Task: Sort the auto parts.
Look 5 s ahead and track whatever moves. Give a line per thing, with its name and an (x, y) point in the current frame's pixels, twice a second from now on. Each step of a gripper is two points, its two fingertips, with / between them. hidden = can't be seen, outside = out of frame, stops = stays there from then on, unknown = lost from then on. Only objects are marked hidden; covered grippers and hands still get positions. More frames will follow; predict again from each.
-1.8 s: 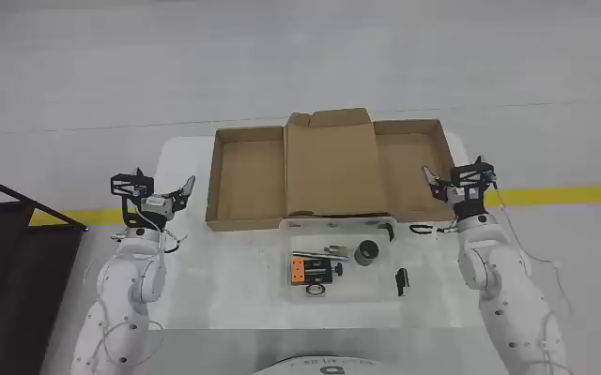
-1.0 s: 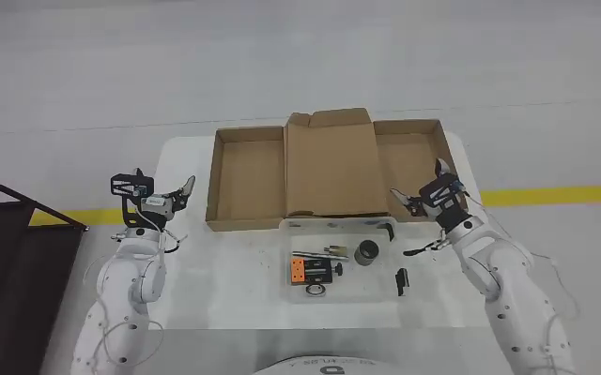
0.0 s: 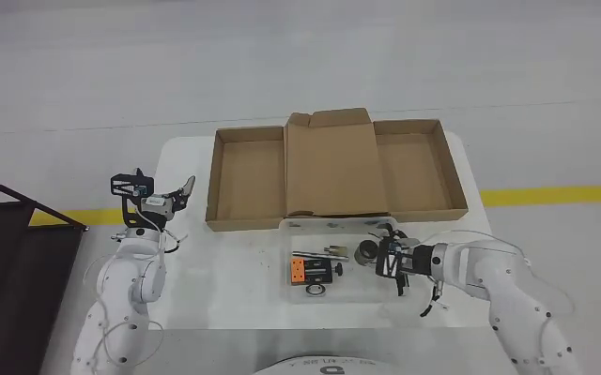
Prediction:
dark metal cylinder: (366, 252) (366, 251) (366, 249) (373, 240) (408, 199) (412, 171) (406, 174) stops
robot's left gripper: (134, 171)/(196, 178) (134, 171)/(196, 178) (134, 171)/(196, 178) (134, 171)/(196, 178) (134, 171)/(196, 178) (134, 171)/(196, 178) (134, 171)/(196, 178) (134, 171)/(196, 178) (124, 165)/(192, 174) (220, 175)/(270, 217) (287, 212)/(311, 273)
robot's right gripper: (364, 268)/(370, 229) (361, 272)/(366, 231) (358, 267)/(360, 239) (363, 256)/(368, 229) (410, 199)/(425, 175) (395, 171)/(411, 158) (392, 173)/(424, 152) (406, 203)/(434, 160) (407, 208)/(434, 164) stops

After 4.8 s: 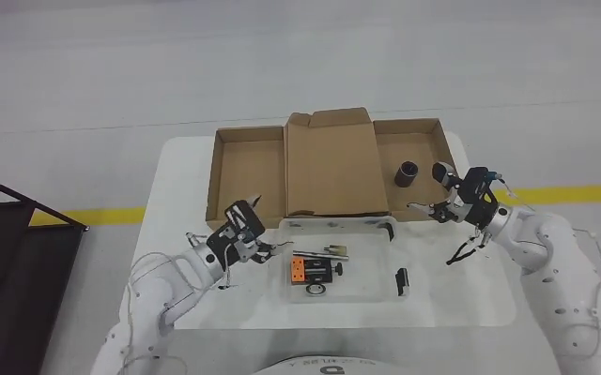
black and orange clamp: (316, 271) (316, 271) (316, 271) (316, 271) (317, 272) (320, 269) (331, 254) (300, 203) (253, 179) (253, 189) (252, 192)
robot's left gripper: (255, 192)/(293, 245) (302, 229)/(316, 283) (311, 247)/(316, 295) (309, 245)/(312, 290) (303, 247)/(305, 291) (312, 257)/(313, 279) (325, 240)/(328, 263) (287, 192)/(297, 214) (236, 172)/(250, 187) (232, 168)/(258, 196) (225, 156)/(264, 193)

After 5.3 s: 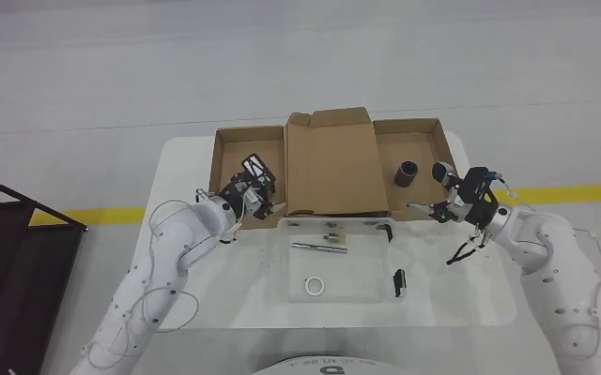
silver metal rod: (319, 247) (319, 247) (319, 247) (319, 247) (319, 247) (319, 247) (319, 247) (320, 246) (326, 246) (342, 249) (299, 214)
robot's left gripper: (251, 161)/(286, 206) (297, 200)/(313, 263) (296, 200)/(313, 263) (319, 221)/(321, 269) (321, 239)/(320, 265) (322, 240)/(321, 263) (321, 241)/(320, 255) (320, 239)/(319, 254) (326, 245)/(326, 246) (346, 250)/(346, 251) (305, 209)/(305, 210)

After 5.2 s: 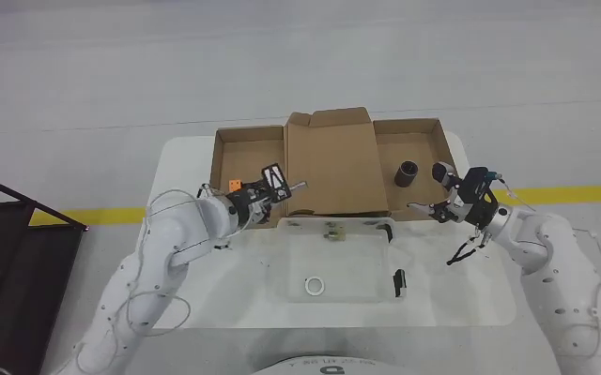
silver metal rod: (276, 196) (248, 194) (258, 204) stops
robot's left gripper: (278, 195)/(278, 196) (244, 191)/(244, 192) (238, 178)/(259, 207) (232, 172)/(262, 214) (234, 164)/(264, 209) (280, 188)/(294, 247) (304, 213)/(305, 274) (318, 233)/(317, 265) (320, 250)/(317, 277) (316, 262)/(312, 285) (319, 265)/(316, 281)
robot's right gripper: (407, 208)/(434, 164) (407, 208)/(434, 164) (407, 208)/(434, 164) (393, 225)/(414, 172) (384, 239)/(402, 181) (384, 239)/(402, 181) (378, 242)/(396, 184) (367, 258)/(378, 198) (371, 251)/(385, 192) (378, 245)/(396, 187) (381, 244)/(400, 186)

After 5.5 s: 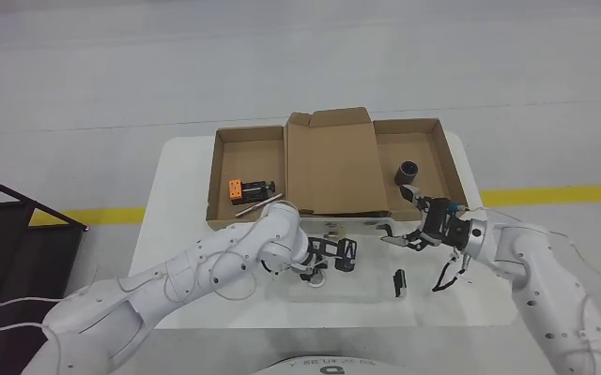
silver metal ring: (316, 278) (319, 257) (323, 236) (342, 228) (350, 230) (351, 225) (349, 223) (353, 213) (381, 177) (421, 145) (430, 154)
robot's left gripper: (320, 269)/(320, 270) (332, 240)/(332, 241) (325, 226)/(325, 227) (337, 213)/(338, 213) (337, 209)/(337, 209) (339, 206)/(339, 207) (341, 206)/(341, 207) (340, 192)/(345, 223) (325, 180)/(338, 240) (309, 186)/(324, 245) (303, 188)/(317, 245)
robot's right gripper: (381, 243)/(401, 186) (382, 248)/(398, 189) (380, 246)/(393, 188) (351, 249)/(357, 213) (349, 248)/(348, 215) (338, 231)/(339, 214) (337, 229)/(336, 222) (341, 222)/(341, 221) (388, 167)/(388, 166) (416, 147)/(417, 147) (432, 150)/(434, 151)

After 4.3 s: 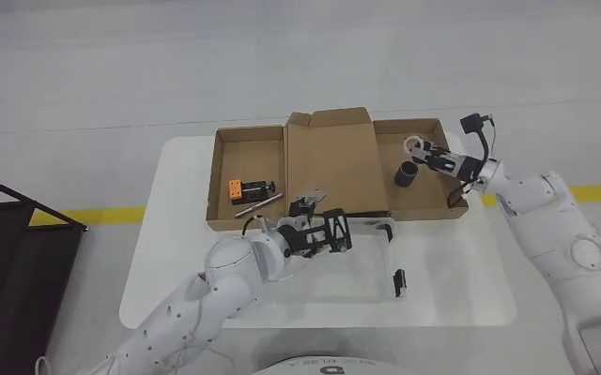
silver metal ring: (413, 145) (433, 145) (424, 166) (419, 175) (421, 179) (423, 183) stops
robot's left gripper: (315, 185)/(329, 244) (305, 186)/(320, 244) (303, 188)/(317, 245) (319, 208)/(324, 262) (337, 229)/(336, 280) (336, 229)/(335, 272) (341, 239)/(339, 271) (335, 227)/(333, 264) (344, 238)/(342, 261) (339, 235)/(337, 262) (341, 248)/(340, 251)
robot's right gripper: (410, 147)/(410, 147) (429, 146)/(429, 146) (427, 146)/(443, 152) (444, 145)/(451, 131) (451, 173)/(462, 140) stops

